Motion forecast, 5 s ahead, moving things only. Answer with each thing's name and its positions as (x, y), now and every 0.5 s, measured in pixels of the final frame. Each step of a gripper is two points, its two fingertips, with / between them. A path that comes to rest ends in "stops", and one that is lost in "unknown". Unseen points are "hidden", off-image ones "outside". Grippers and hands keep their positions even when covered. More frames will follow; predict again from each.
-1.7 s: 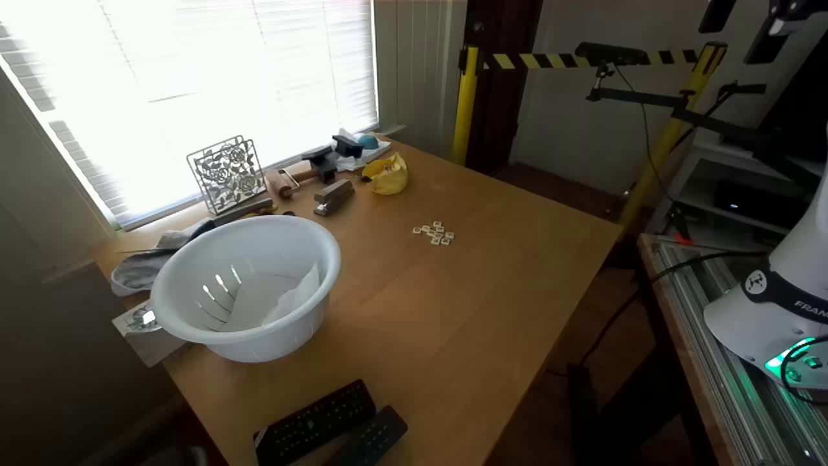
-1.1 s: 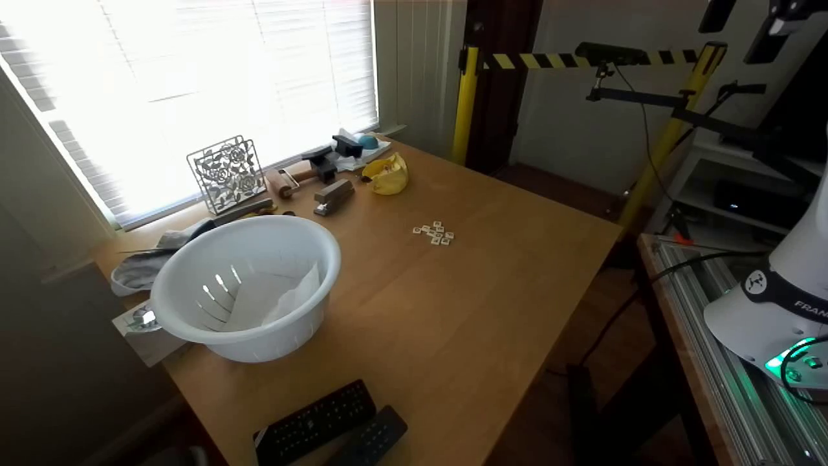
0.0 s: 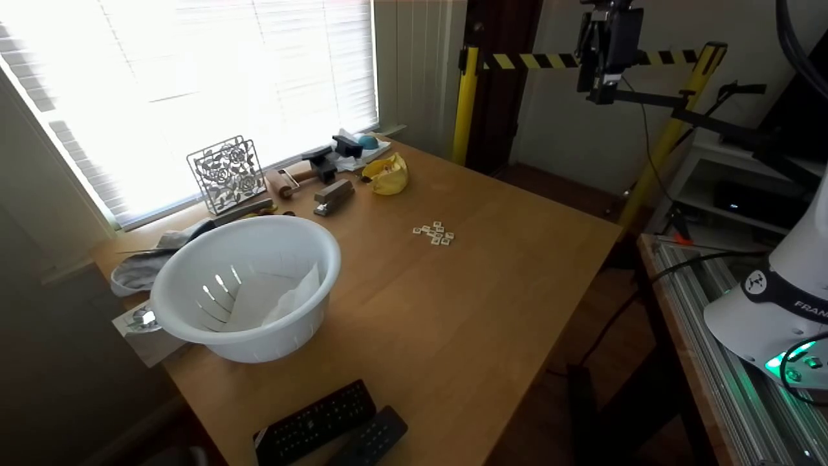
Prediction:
gripper: (584, 88)/(601, 99) (580, 90)/(596, 102) (531, 131)/(543, 154) (507, 151)/(513, 176) (501, 168)/(504, 190) (495, 189)/(495, 211) (492, 190)/(491, 212) (480, 205)/(475, 224) (452, 229)/(450, 238) (441, 242)/(441, 242) (442, 240)/(442, 240)

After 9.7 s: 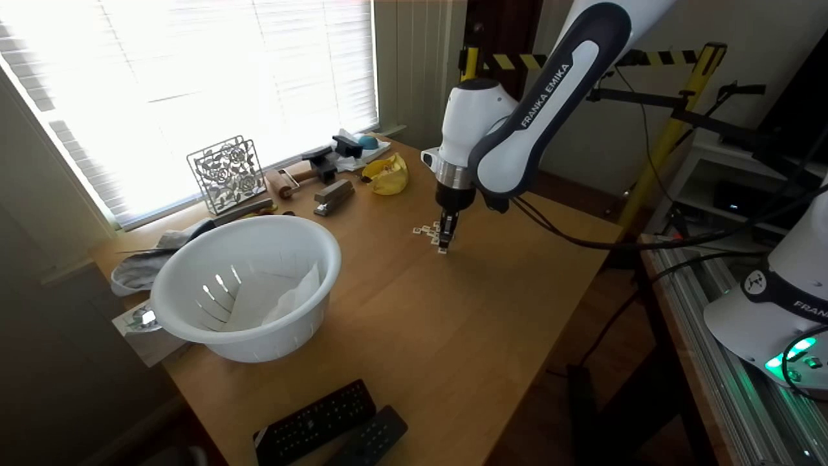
gripper: (444, 246)/(444, 246) (444, 240)/(444, 240) (442, 233)/(442, 233) (441, 233)/(441, 233) (436, 236)/(436, 236) (435, 242)/(435, 242) (431, 241)/(431, 242) (423, 242)/(423, 242) (423, 240)/(422, 241) (426, 234)/(426, 234) (438, 235)/(438, 235)

